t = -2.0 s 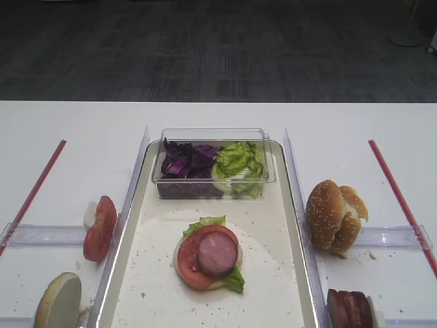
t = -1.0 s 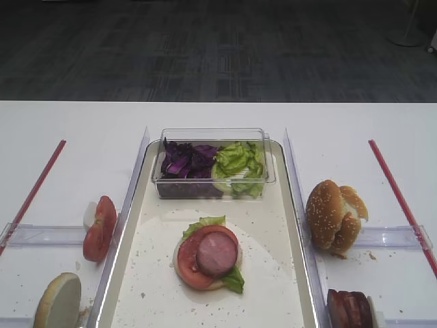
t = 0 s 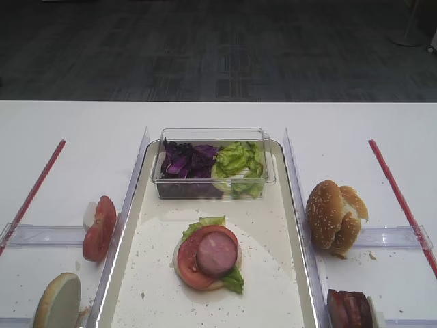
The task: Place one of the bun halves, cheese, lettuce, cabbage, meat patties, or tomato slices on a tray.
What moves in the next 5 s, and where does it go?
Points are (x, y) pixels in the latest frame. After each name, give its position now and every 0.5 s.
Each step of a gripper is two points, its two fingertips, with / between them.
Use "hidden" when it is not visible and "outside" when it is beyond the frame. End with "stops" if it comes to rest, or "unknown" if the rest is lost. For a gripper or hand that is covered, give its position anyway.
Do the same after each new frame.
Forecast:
robot's left gripper: outside (36, 85)/(68, 82) (74, 99)/(101, 96) (71, 134)/(96, 134) (89, 137)/(113, 141) (122, 143)/(144, 149) (154, 150)/(176, 159) (183, 154)/(204, 165) (187, 148)/(208, 159) (190, 141)/(211, 151) (186, 162)/(205, 171)

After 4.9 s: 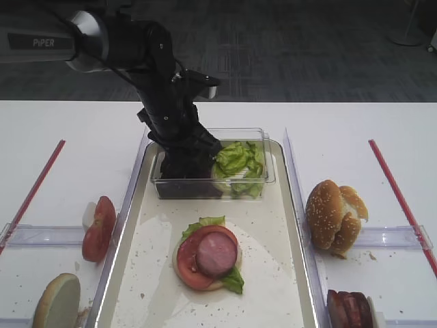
purple cabbage strips: (186, 162) (186, 163) (186, 165) (186, 166) (186, 166) (186, 157) (186, 138) (192, 116) (188, 113) (199, 100) (209, 87)
robot's left gripper: (186, 161)/(205, 170) (188, 165)/(204, 173) (190, 170)/(203, 176) (193, 171)/(199, 174) (195, 170)/(196, 171) (195, 162)/(196, 163) (192, 139)/(192, 140) (197, 111)/(198, 112) (193, 111)/(194, 111) (196, 104)/(196, 105) (207, 81)/(208, 82)

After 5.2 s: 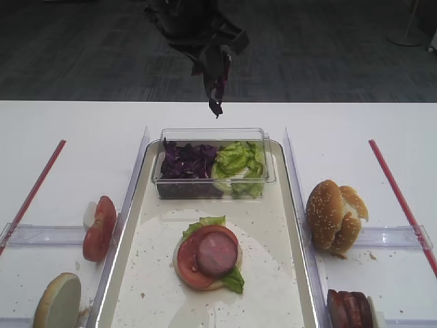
purple cabbage strips: (213, 81) (213, 106) (221, 148) (222, 189) (214, 220) (214, 225) (214, 231) (214, 242) (213, 249) stops
robot's left gripper: (218, 76)/(219, 76) (217, 95)/(218, 96) (229, 132)/(230, 133) (227, 184)/(228, 185) (221, 206)/(222, 207) (214, 209)/(215, 210) (220, 226)/(221, 227) (217, 239)/(218, 239) (217, 250)/(217, 251) stops

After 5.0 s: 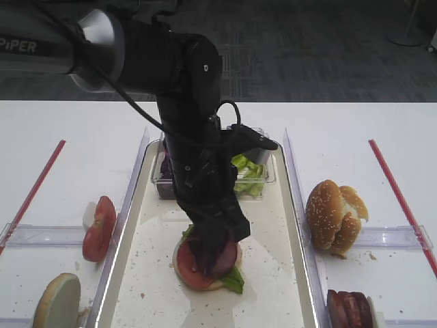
robot's left gripper: (214, 248)/(216, 249) (209, 243)/(214, 250) (207, 241)/(215, 252) (201, 234)/(221, 260) (196, 230)/(220, 261) (196, 230)/(220, 261) (206, 210)/(233, 239) (219, 183)/(248, 209) (174, 158)/(203, 175) (104, 134)/(135, 143) (43, 126)/(76, 132)

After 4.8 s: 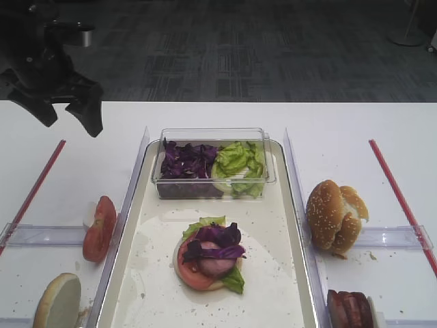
robot's left gripper: (60, 127)/(93, 133) (29, 125)/(64, 131) (23, 130)/(61, 134) outside/(31, 139) outside outside outside stops

